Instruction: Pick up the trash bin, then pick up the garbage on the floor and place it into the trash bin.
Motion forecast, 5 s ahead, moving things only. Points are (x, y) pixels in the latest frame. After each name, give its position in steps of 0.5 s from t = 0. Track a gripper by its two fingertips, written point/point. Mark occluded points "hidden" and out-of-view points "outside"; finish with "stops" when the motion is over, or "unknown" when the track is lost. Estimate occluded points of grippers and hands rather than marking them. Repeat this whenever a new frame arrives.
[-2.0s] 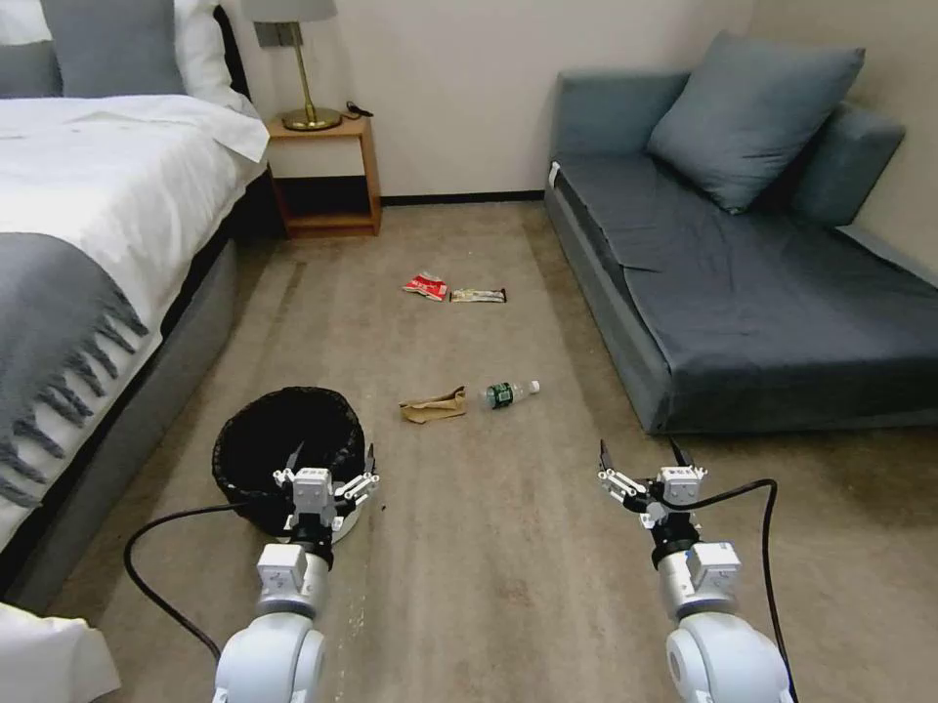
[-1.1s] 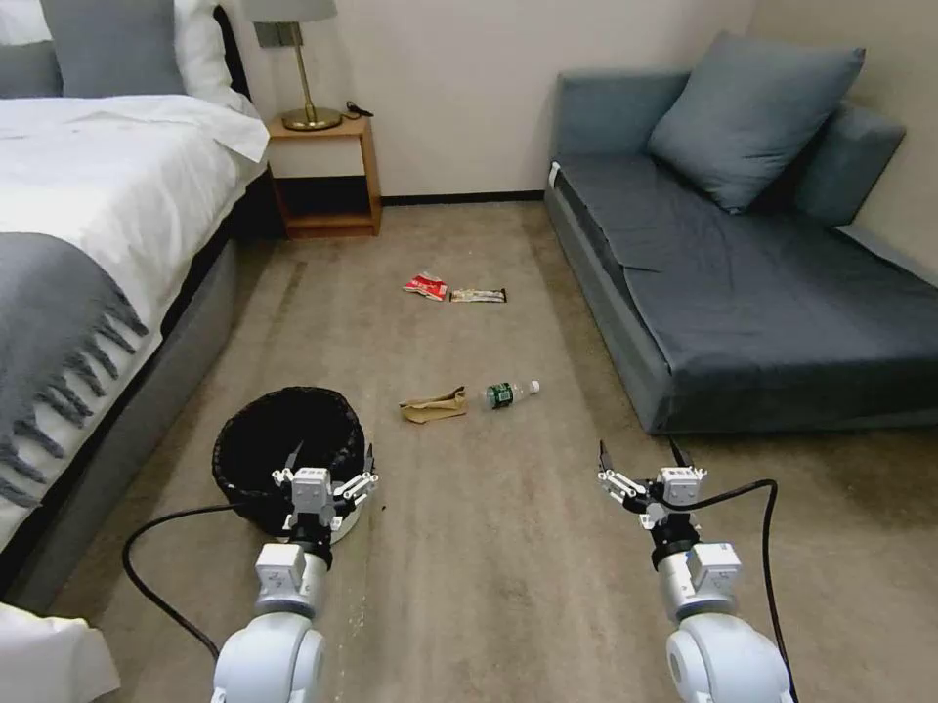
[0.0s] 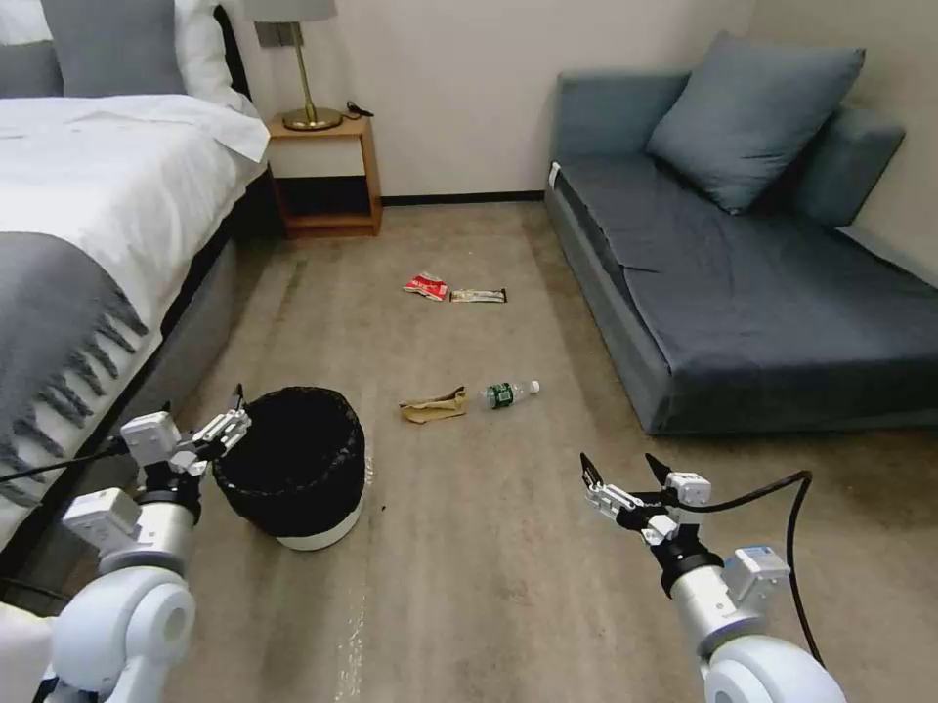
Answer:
trash bin with black liner: (290, 466) (290, 466) (290, 466) (290, 466) (298, 464) (293, 466) (293, 467) (280, 463) (280, 454) (270, 462) (260, 470)
robot's left gripper: (170, 408)/(240, 389) (151, 431)/(218, 411) (163, 458)/(221, 434) (183, 458)/(235, 430) (228, 456)/(275, 432) (229, 459)/(262, 443) (234, 469)/(240, 466) (217, 477)/(221, 475) (208, 450)/(211, 448) (178, 452)/(182, 451) (171, 471)/(175, 470)
robot's right gripper: (649, 457)/(585, 456) (647, 451)/(584, 449) (648, 454)/(585, 451) (657, 454)/(594, 450) (666, 451)/(604, 446) (658, 445)/(598, 441) (657, 446)/(597, 440) (645, 449)/(586, 444) stops

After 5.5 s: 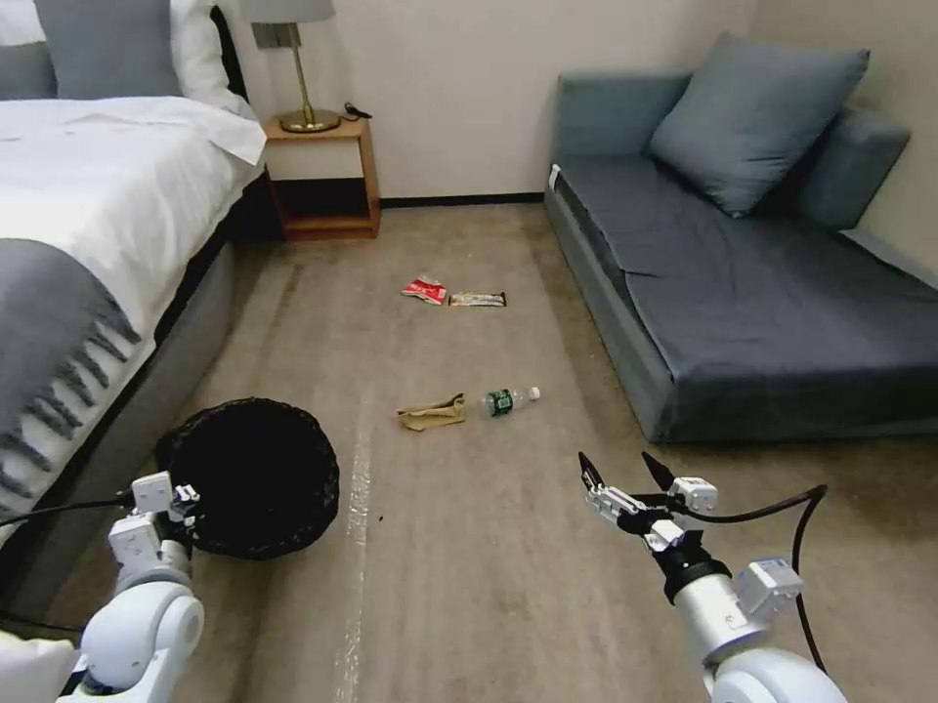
trash bin with black liner: (251, 477) (251, 475) (249, 476) (248, 477) (251, 476) (253, 475) (252, 473) (249, 470) (246, 474) (240, 484) (232, 496)
brown paper wrapper: (432, 414) (432, 427) (430, 445) (428, 465) (426, 490) (423, 516) (421, 541) (419, 564) stops
plastic bottle with green label: (507, 401) (508, 412) (510, 429) (512, 448) (514, 470) (516, 496) (518, 520) (520, 542) (520, 542) hidden hidden
red snack packet: (425, 291) (425, 298) (424, 307) (422, 317) (420, 329) (418, 342) (417, 353) (416, 363) stops
robot's left gripper: (177, 474)/(180, 473) (178, 472)/(181, 471) (175, 473)/(178, 472) (178, 476)/(180, 475) (179, 476)/(182, 476) (182, 476)/(184, 475) (180, 475)/(182, 474) (177, 473)/(180, 472) (177, 473)/(179, 473) (178, 493)/(180, 493) (159, 510)/(162, 509)
robot's right gripper: (646, 456)/(584, 456) (641, 456)/(580, 455) (637, 454)/(577, 452) (634, 453)/(575, 453) (633, 454)/(573, 455) (632, 455)/(572, 456) (626, 455)/(568, 456) (625, 454)/(567, 456) (619, 414)/(568, 431) (518, 405)/(483, 438) (449, 484)/(427, 532)

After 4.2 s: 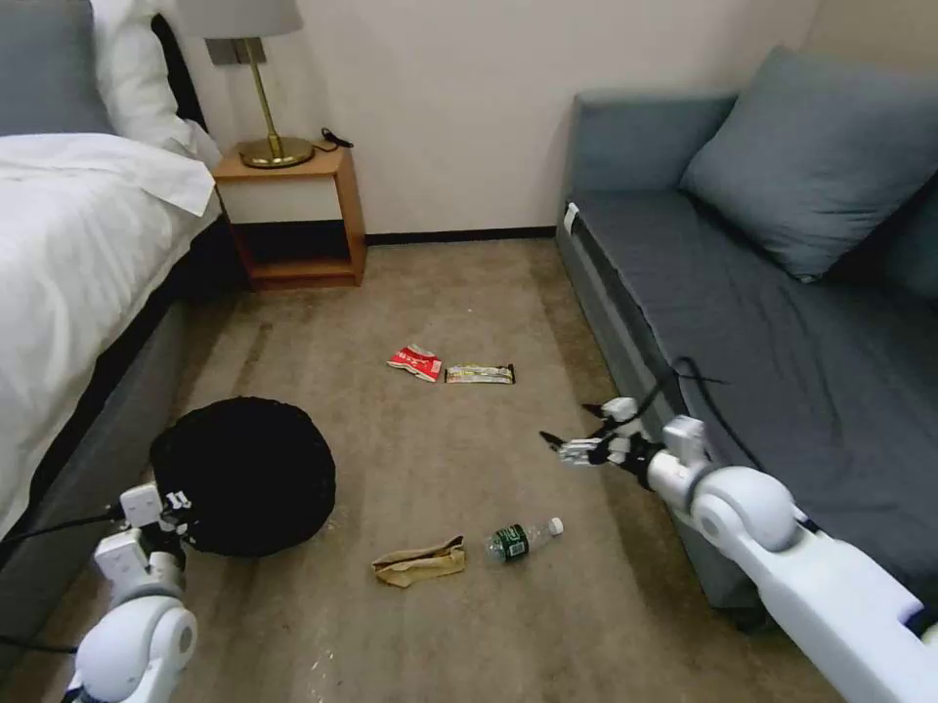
trash bin with black liner: (245, 476) (237, 489) (229, 501) (222, 512) (220, 515) (218, 519) (230, 516) (246, 502) (251, 498) (249, 503) (243, 508)
brown paper wrapper: (419, 564) (419, 564) (419, 564) (418, 561) (414, 548) (409, 534) (337, 479) (242, 457) (234, 495) (261, 528) (261, 533)
robot's left gripper: (171, 479)/(174, 478) (178, 497)/(180, 496) (149, 516)/(152, 515) (148, 517)/(151, 515) (146, 519)/(149, 518) (142, 522)/(146, 521) (153, 522)/(156, 521) (174, 499)/(177, 498) (177, 500)/(180, 499) (172, 502)/(175, 501) (164, 509)/(167, 508)
robot's right gripper: (585, 407)/(543, 433) (482, 430)/(452, 470) (441, 499)/(420, 548) (438, 532)/(422, 580) (433, 553)/(427, 573) (435, 555)/(435, 555) (352, 467)/(352, 467) (221, 479)/(220, 479) (262, 478)/(254, 487) (298, 475)/(266, 512) (433, 478)/(416, 534)

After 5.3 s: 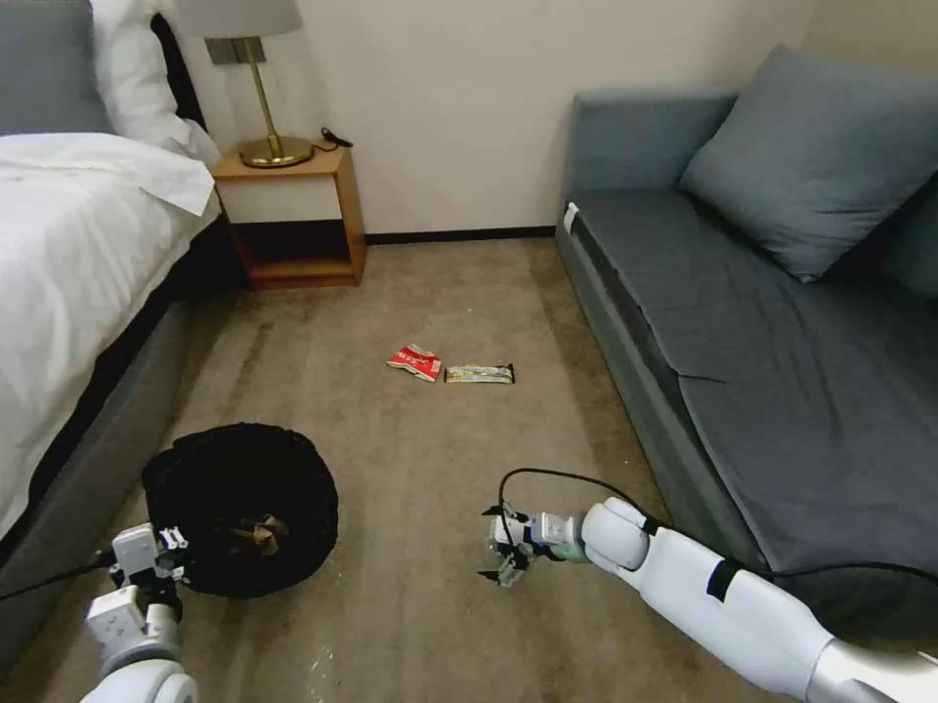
plastic bottle with green label: (520, 542) (520, 542) (520, 542) (510, 548) (412, 488) (334, 479) (261, 482) (233, 512) (237, 533) stops
robot's right gripper: (484, 515)/(480, 572) (508, 516)/(506, 570) (518, 521)/(517, 559) (506, 539)/(505, 555) (430, 485)/(425, 502) (277, 451)/(262, 468) (243, 473)/(228, 491) (260, 474)/(224, 520) (284, 436)/(234, 491) (423, 405)/(374, 434) (482, 421)/(435, 439)

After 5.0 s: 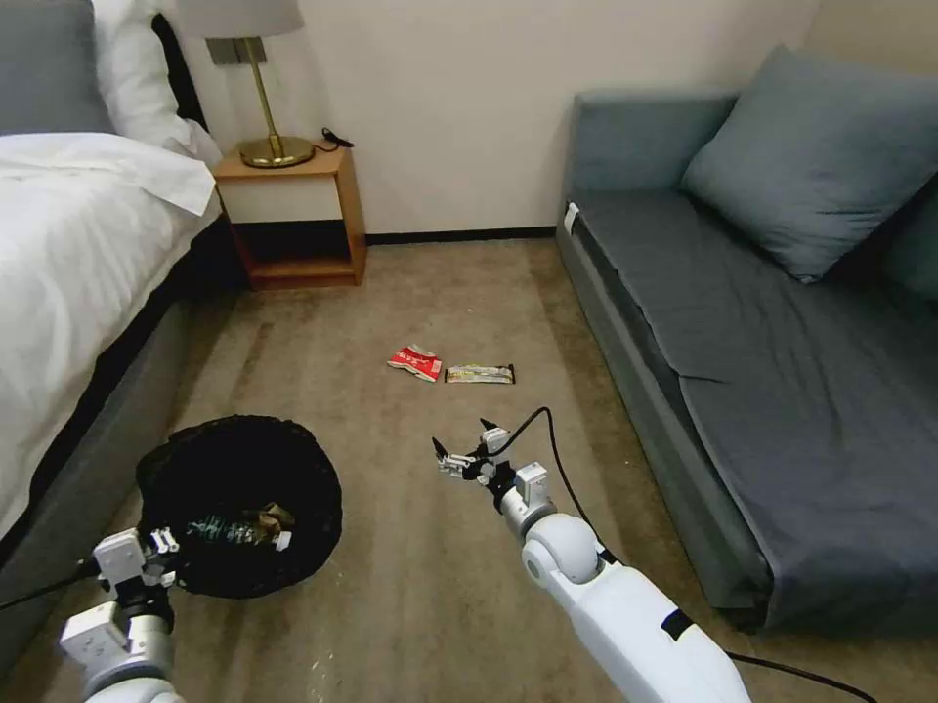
brown paper wrapper: (267, 521) (264, 521) (270, 524) (271, 524) (270, 525) (267, 526) (263, 528) (259, 530) (254, 530) (251, 527) (246, 524)
red snack packet: (416, 363) (416, 363) (415, 368) (414, 377) (413, 386) (412, 400) (410, 415) (408, 433) (407, 454) (405, 472) (404, 484)
robot's right gripper: (482, 421)/(435, 439) (484, 421)/(436, 438) (484, 420)/(437, 438) (481, 422)/(435, 440) (481, 422)/(434, 440) (469, 425)/(423, 445) (470, 425)/(425, 446) (473, 422)/(427, 443) (471, 425)/(426, 446) (471, 428)/(426, 450) (463, 425)/(419, 450)

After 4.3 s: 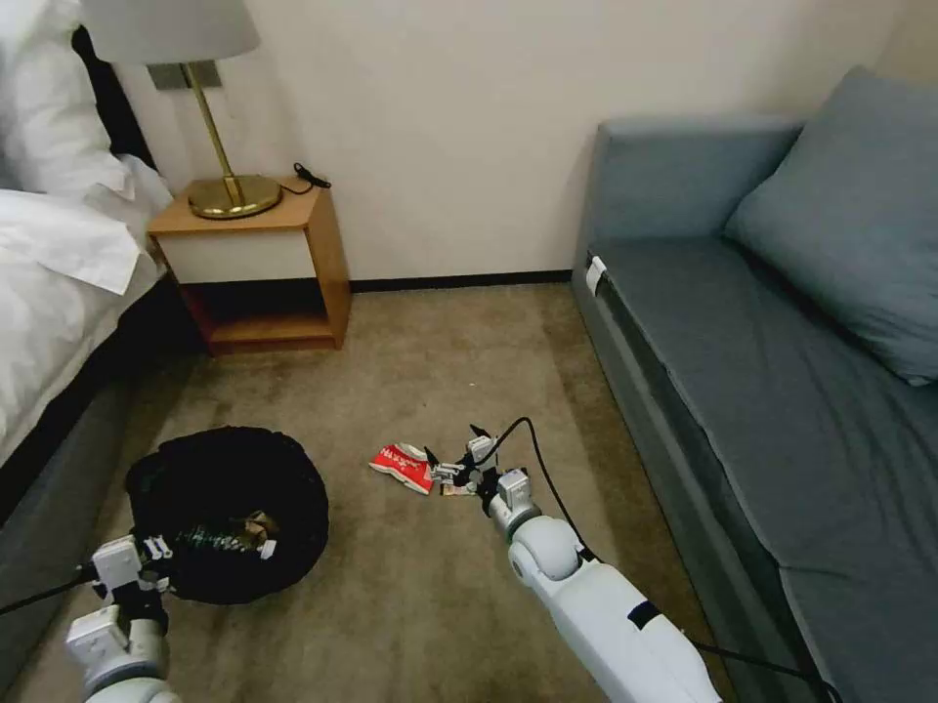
trash bin with black liner: (229, 514) (224, 510) (220, 507) (212, 506) (186, 518) (177, 520) (170, 518) (158, 521) (148, 527) (148, 535) (172, 519)
brown paper wrapper: (254, 529) (248, 526) (243, 522) (234, 523) (210, 536) (201, 536) (193, 533) (185, 536) (177, 543) (177, 551) (198, 536)
plastic bottle with green label: (224, 540) (223, 540) (221, 539) (214, 542) (188, 558) (179, 559) (173, 557) (164, 559) (157, 567) (157, 574) (179, 557)
red snack packet: (406, 467) (404, 479) (403, 491) (402, 501) (402, 501) (402, 501) (402, 501) (402, 502) (402, 505) (383, 502) (317, 480)
robot's left gripper: (148, 517)/(151, 515) (146, 517)/(149, 516) (136, 518)/(139, 516) (132, 504)/(135, 503) (105, 522)/(108, 520) (92, 524)/(95, 523) (84, 523)/(88, 521) (71, 528)/(75, 527) (59, 538)/(62, 536) (59, 544)/(63, 543) (63, 547)/(67, 545)
robot's right gripper: (472, 427)/(427, 448) (468, 427)/(423, 450) (453, 404)/(411, 431) (424, 412)/(399, 449) (413, 457)/(393, 498) (428, 478)/(408, 520) (424, 488)/(409, 521) (425, 495)/(420, 507) (422, 505)/(422, 505) (406, 499)/(406, 499) (376, 462)/(376, 462)

